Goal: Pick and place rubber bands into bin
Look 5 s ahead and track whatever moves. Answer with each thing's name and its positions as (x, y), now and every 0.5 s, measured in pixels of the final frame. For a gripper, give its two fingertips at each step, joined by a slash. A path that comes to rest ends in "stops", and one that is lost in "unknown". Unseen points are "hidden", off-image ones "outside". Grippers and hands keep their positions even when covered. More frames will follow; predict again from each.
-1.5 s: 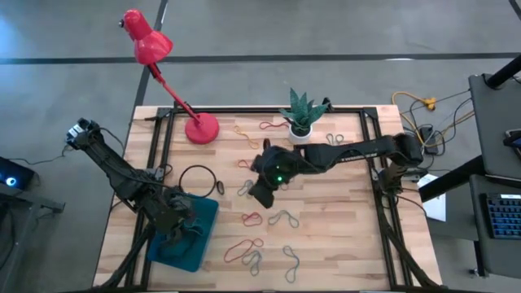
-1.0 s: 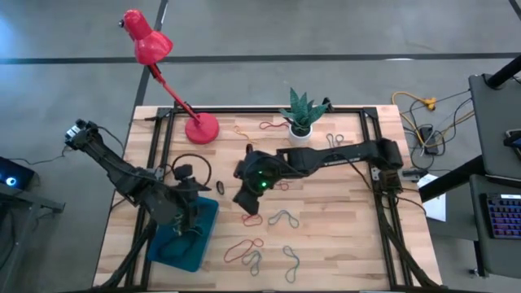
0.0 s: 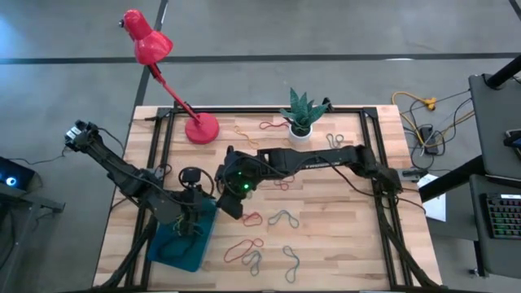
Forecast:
gray rubber band: (283, 219) (283, 219) (283, 219) (283, 219) (283, 219) (283, 219) (283, 219) (280, 220) (276, 221) (266, 227) (261, 231)
robot's left gripper: (216, 199)/(215, 209) (214, 202)/(214, 202) (184, 209)/(184, 209) (174, 221)/(174, 221) (178, 217)/(177, 228) (193, 217)/(190, 229) (200, 210)/(197, 223) (202, 204)/(200, 217) stops
robot's right gripper: (217, 207)/(217, 207) (218, 207)/(218, 206) (238, 208)/(241, 200) (276, 203)/(279, 193) (293, 232)/(291, 220) (292, 225)/(296, 215) (291, 219)/(296, 210) (293, 221)/(295, 214) (291, 227)/(291, 227) (261, 221)/(261, 221) (269, 210)/(269, 210)

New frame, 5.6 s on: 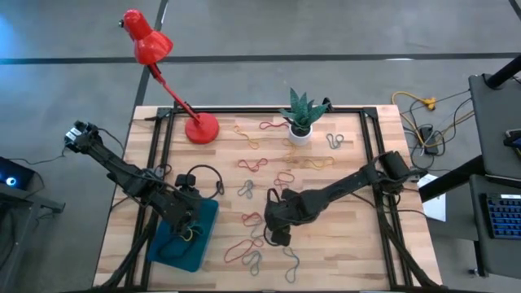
gray rubber band: (261, 231) (261, 231) (261, 231) (261, 231) (262, 231) (262, 231) (258, 227) (234, 203) (231, 201) stops
robot's left gripper: (203, 204)/(202, 217) (203, 204)/(202, 217) (204, 204)/(202, 217) (204, 203)/(202, 216) (204, 203)/(202, 216) (204, 203)/(202, 216) (204, 203)/(203, 216) (209, 192)/(209, 206) (219, 184)/(220, 198) (223, 184)/(225, 197) (228, 190)/(228, 198)
robot's right gripper: (276, 225)/(278, 216) (275, 228)/(278, 220) (275, 224)/(278, 217) (274, 228)/(276, 223) (276, 225)/(278, 222) (278, 224)/(279, 223) (270, 233)/(270, 233) (232, 199)/(232, 199) (227, 188)/(227, 188) stops

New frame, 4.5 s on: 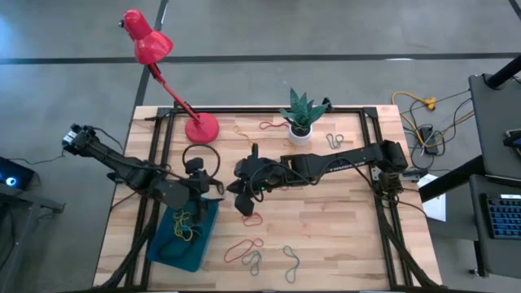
gray rubber band: (231, 201) (231, 201) (230, 201) (213, 194) (193, 217) stops
robot's left gripper: (223, 184)/(225, 197) (228, 190)/(228, 198) (231, 188)/(231, 188) (216, 186)/(216, 186) (180, 210)/(180, 210) (189, 208)/(190, 212) (198, 198)/(200, 209) (216, 162)/(222, 169) (221, 173)/(217, 182) (224, 178)/(219, 186) (225, 179)/(220, 187)
robot's right gripper: (227, 189)/(227, 189) (228, 189)/(228, 189) (228, 189)/(228, 189) (232, 183)/(235, 177) (239, 179)/(244, 169) (245, 185)/(249, 175) (256, 191)/(260, 181) (303, 208)/(309, 198) (319, 232)/(328, 225) stops

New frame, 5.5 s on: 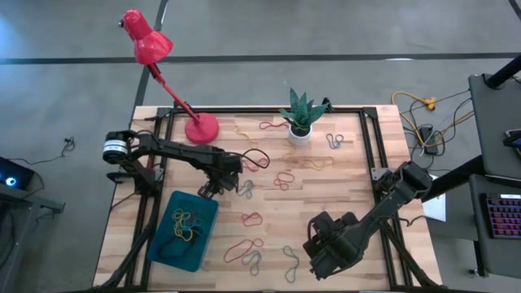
black rubber band: (220, 188) (220, 188) hidden (209, 190) hidden hidden hidden hidden hidden hidden (208, 214)
robot's left gripper: (225, 180)/(220, 188) (223, 182)/(219, 187) (224, 178)/(224, 178) (194, 199)/(194, 199) (186, 219)/(187, 228) (230, 226)/(226, 237) (250, 234)/(247, 243) (249, 238)/(247, 244) (246, 240)/(246, 242) (242, 239)/(242, 239) (198, 204)/(198, 204)
robot's right gripper: (321, 234)/(330, 227) (321, 234)/(330, 227) (321, 234)/(330, 227) (318, 230)/(327, 222) (310, 226)/(316, 216) (315, 232)/(320, 222) (327, 246)/(334, 238) (333, 253)/(341, 245) (333, 252)/(341, 244) (332, 251)/(340, 243) (323, 242)/(331, 234)

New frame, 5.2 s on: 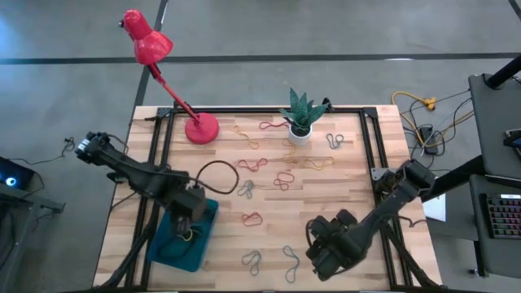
robot's left gripper: (186, 210)/(186, 210) (185, 213)/(185, 216) (207, 222)/(204, 233) (247, 236)/(242, 247) (257, 237)/(255, 248) (261, 245)/(259, 257) (246, 240)/(246, 252) (250, 246)/(249, 258) (259, 247)/(257, 258) (262, 248)/(260, 259) (257, 254)/(257, 255)
robot's right gripper: (320, 236)/(327, 228) (311, 232)/(316, 222) (310, 243)/(313, 232) (317, 253)/(321, 243) (332, 268)/(339, 259) (337, 265)/(341, 254) (316, 266)/(312, 255) (310, 257)/(309, 245) (330, 266)/(329, 254) (338, 263)/(337, 252) (339, 261)/(340, 250)

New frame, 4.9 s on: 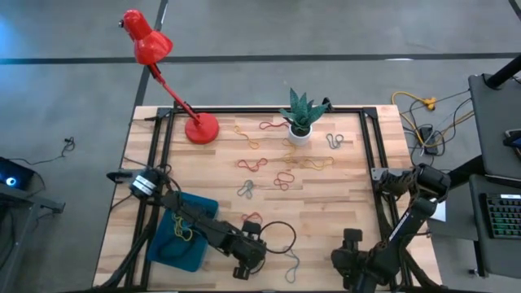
gray rubber band: (291, 264) (291, 264) (291, 264) (291, 264) (291, 264) (291, 264) (291, 264) (291, 264) (291, 265) hidden (277, 260)
robot's left gripper: (259, 253)/(259, 255) (248, 246)/(248, 246) (198, 213)/(198, 213) (182, 227)/(184, 232) (195, 234)/(199, 248) (210, 239)/(214, 254) stops
robot's right gripper: (339, 261)/(340, 250) (339, 260)/(339, 249) (327, 251)/(328, 240) (314, 258)/(310, 248) (309, 267)/(302, 259) (304, 272)/(295, 264) (299, 273)/(291, 265) (299, 270)/(296, 267) (296, 268)/(296, 268) (262, 245)/(262, 245) (287, 252)/(287, 251)

